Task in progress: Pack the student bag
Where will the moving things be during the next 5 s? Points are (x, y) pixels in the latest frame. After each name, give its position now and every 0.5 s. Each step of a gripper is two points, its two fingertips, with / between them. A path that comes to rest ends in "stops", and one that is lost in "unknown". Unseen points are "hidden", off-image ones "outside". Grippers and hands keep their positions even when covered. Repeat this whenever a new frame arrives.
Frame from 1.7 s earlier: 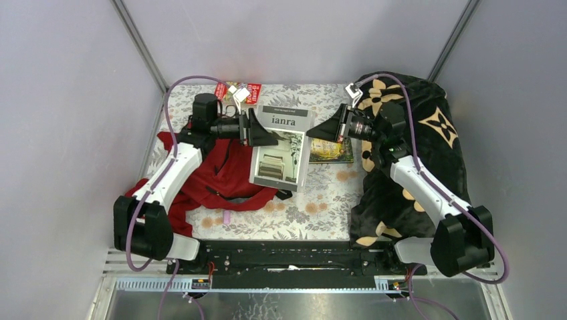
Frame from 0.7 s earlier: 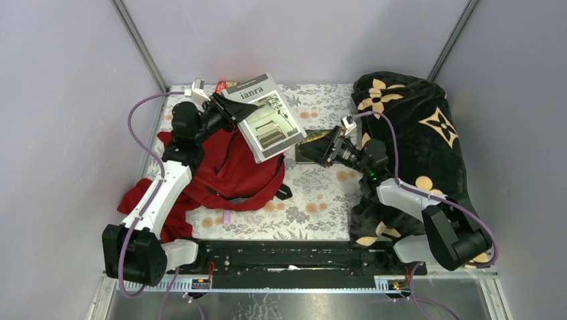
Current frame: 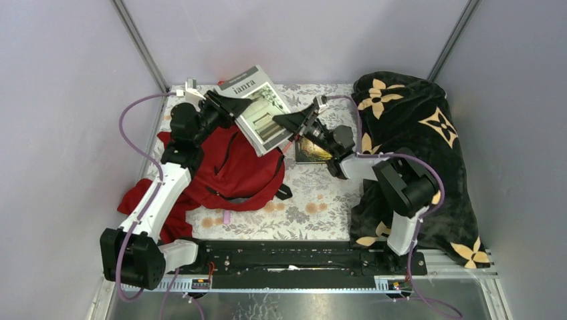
grey ianra book: (259, 110) (296, 113) (345, 113) (344, 124) (312, 137) (275, 150) (239, 164) (237, 166) (241, 167) (243, 168) hidden
robot's left gripper: (250, 102)/(252, 99) (237, 121)/(255, 111) (265, 161)/(289, 165) (268, 156)/(268, 156) (220, 118)/(220, 118) (223, 114)/(223, 114) (231, 122)/(231, 122) stops
robot's right gripper: (273, 117)/(271, 123) (303, 121)/(302, 124) (355, 116)/(361, 118) (352, 129)/(357, 130) (322, 137)/(325, 139) (280, 160)/(282, 163) (242, 157)/(245, 160) (231, 152)/(247, 160) (248, 166)/(267, 167) (251, 171)/(270, 172) (227, 163)/(244, 165)

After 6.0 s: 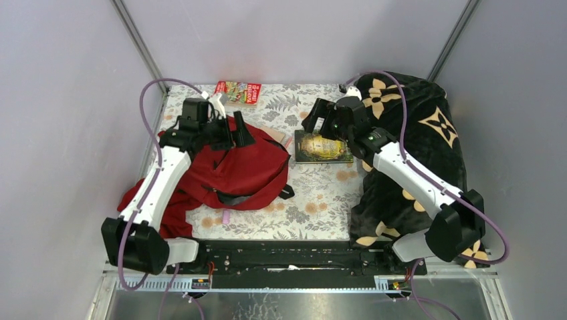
red Treehouse book: (237, 93) (237, 93) (237, 93) (248, 95) (259, 99) (270, 107) (279, 112) (285, 117) (294, 122) (314, 140) (301, 130)
robot's left gripper: (233, 144)/(254, 140) (208, 75)/(229, 66) (200, 104)/(216, 94) (214, 98)/(222, 93) (230, 102)/(230, 102) (253, 112)/(253, 112) (253, 114)/(253, 114) (259, 108)/(259, 108) (272, 118)/(272, 118) (320, 171)/(331, 173) (292, 132)/(309, 132)
robot's right gripper: (304, 122)/(326, 128) (303, 128)/(324, 134) (294, 131)/(315, 137) (297, 131)/(317, 139) (290, 103)/(308, 112) (288, 109)/(303, 119) (300, 113)/(300, 113) (306, 100)/(306, 100) (315, 110)/(315, 110) (319, 119)/(320, 119) (313, 131)/(327, 133)

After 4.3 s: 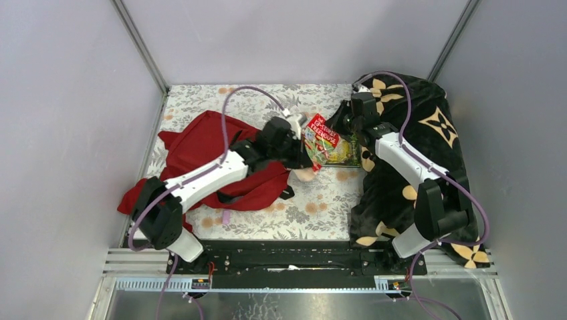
red Treehouse book: (319, 143) (305, 133) (292, 125) (289, 124) (288, 123) (287, 120) (286, 116) (299, 95) (286, 127) (283, 126) (279, 117)
robot's left gripper: (312, 164)/(312, 164) (314, 153)/(330, 156) (271, 122)/(290, 119) (266, 121)/(283, 115) (268, 122)/(284, 117) (268, 123)/(284, 118) (262, 112)/(279, 107) (248, 89)/(267, 86) (271, 122)/(283, 120) (286, 123)/(288, 123) (273, 98)/(275, 96)
robot's right gripper: (326, 123)/(326, 123) (312, 126)/(325, 128) (307, 132)/(321, 142) (290, 133)/(299, 149) (293, 120)/(300, 136) (298, 128)/(299, 130) (298, 118)/(298, 118) (314, 93)/(314, 93) (305, 124)/(305, 124) (301, 123)/(312, 127) (304, 126)/(310, 131)

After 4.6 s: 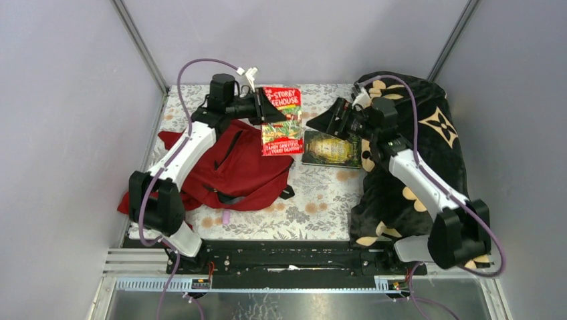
red Treehouse book: (281, 121) (279, 116) (277, 111) (306, 118) (351, 132) (349, 133) (345, 133) (325, 139) (284, 150) (251, 159) (233, 162)
robot's left gripper: (283, 116)/(285, 116) (276, 99)/(277, 98) (277, 102)/(278, 100) (254, 110)/(273, 106) (281, 155)/(304, 162) (282, 158)/(292, 161) (280, 158)/(280, 158) (247, 119)/(247, 119) (233, 105)/(233, 105) (230, 101)/(230, 101) (224, 99)/(224, 99)
robot's right gripper: (307, 123)/(319, 128) (299, 125)/(303, 130) (287, 119)/(287, 121) (325, 123)/(326, 125) (353, 139)/(355, 140) (352, 140)/(354, 141) (351, 140)/(353, 141) (331, 143)/(333, 144) (286, 157)/(287, 158) (246, 160)/(247, 161) (220, 150)/(234, 157)

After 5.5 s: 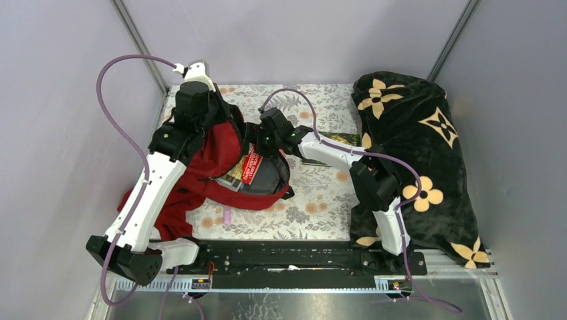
robot's left gripper: (226, 104)/(226, 104) (228, 105)/(228, 105) (230, 106)/(230, 106) (233, 108)/(233, 108) (226, 113)/(250, 108) (295, 129)/(318, 131) (297, 151)/(317, 151) (295, 155)/(314, 154) (291, 153)/(302, 152) (296, 145)/(296, 145) (297, 147)/(297, 147)
robot's right gripper: (237, 153)/(257, 156) (251, 155)/(272, 154) (257, 167)/(265, 167) (242, 162)/(253, 164) (313, 133)/(336, 137) (337, 151)/(359, 153) (343, 151)/(365, 154) (337, 148)/(358, 154) (329, 148)/(348, 153) stops

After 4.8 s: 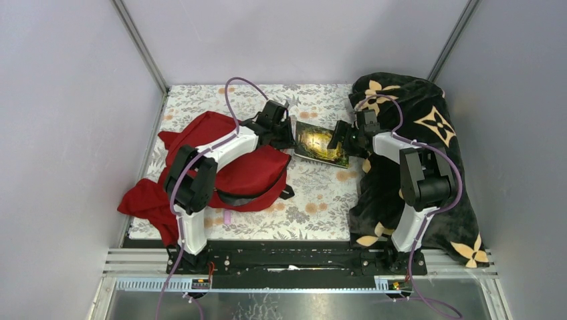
dark green and gold book: (322, 145) (326, 147) (324, 147) (322, 143) (320, 142) (315, 141) (306, 142) stops
robot's left gripper: (296, 145)/(296, 145) (302, 149)/(302, 149) (301, 141)/(301, 141) (307, 131)/(307, 131) (322, 132)/(322, 132) (324, 133)/(324, 133) (297, 120)/(307, 117) (277, 146)/(292, 138) (289, 154)/(305, 143) (291, 158)/(306, 146) (295, 155)/(307, 144)
robot's right gripper: (328, 148)/(346, 154) (335, 154)/(356, 159) (326, 156)/(344, 162) (322, 153)/(340, 160) (324, 165)/(342, 168) (321, 164)/(340, 161) (317, 159)/(336, 166) (312, 151)/(329, 162) (315, 122)/(335, 128) (313, 129)/(332, 134) (309, 133)/(325, 139)

